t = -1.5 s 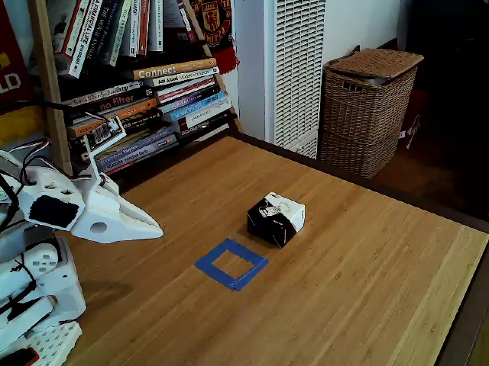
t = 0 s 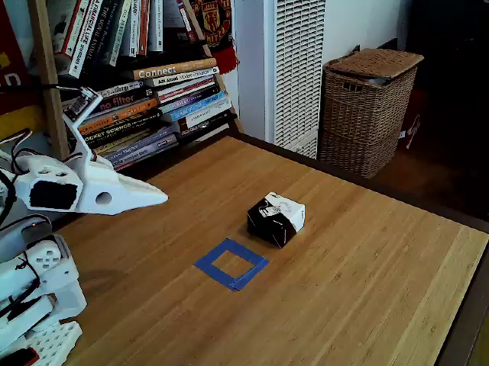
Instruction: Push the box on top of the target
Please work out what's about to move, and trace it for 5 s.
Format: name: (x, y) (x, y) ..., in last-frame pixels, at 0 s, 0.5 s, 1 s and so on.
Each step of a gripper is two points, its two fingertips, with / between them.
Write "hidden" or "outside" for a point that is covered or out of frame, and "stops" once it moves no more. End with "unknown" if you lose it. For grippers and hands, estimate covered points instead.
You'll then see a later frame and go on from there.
gripper: (164, 198)/(164, 198) (171, 178)/(171, 178) (234, 170)/(234, 170) (262, 179)/(262, 179) (284, 169)/(284, 169) (293, 177)/(293, 177) (298, 192)/(298, 192) (302, 193)/(302, 193) (296, 194)/(296, 194) (294, 197)/(294, 197) (288, 203)/(288, 203)

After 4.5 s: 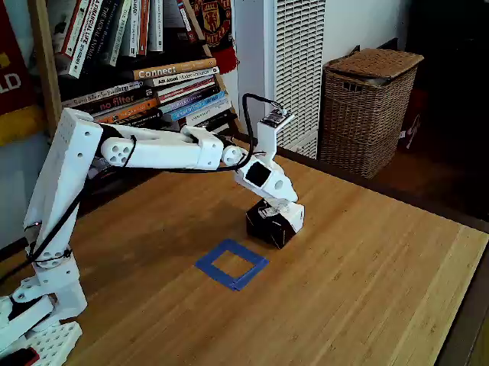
black and white box: (275, 221) (270, 225) (265, 229) (263, 231) (259, 234) (253, 239) (251, 241) (251, 241) (245, 245) (241, 248) (238, 249)
gripper: (294, 197)/(294, 197) (288, 203)/(288, 203) (288, 203)/(288, 203) (290, 209)/(290, 209) (284, 217)/(284, 217) (283, 217)/(283, 217) (273, 216)/(273, 216) (270, 215)/(270, 215) (268, 223)/(268, 223) (262, 230)/(262, 230) (264, 220)/(265, 220)

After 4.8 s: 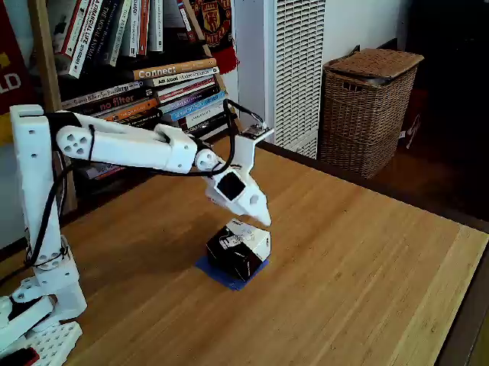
gripper: (265, 222)/(265, 222) (272, 228)/(272, 228) (272, 232)/(272, 232) (268, 239)/(268, 239) (265, 232)/(265, 232) (270, 191)/(270, 191) (230, 149)/(230, 149) (189, 157)/(189, 157) (168, 175)/(168, 175) (165, 200)/(165, 200) (168, 210)/(168, 210)

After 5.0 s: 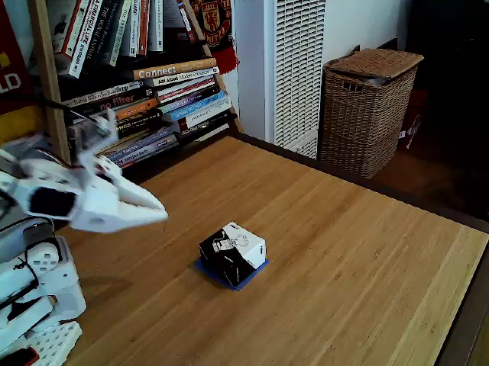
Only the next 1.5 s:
gripper: (168, 210)/(168, 210) (162, 222)/(162, 222) stops

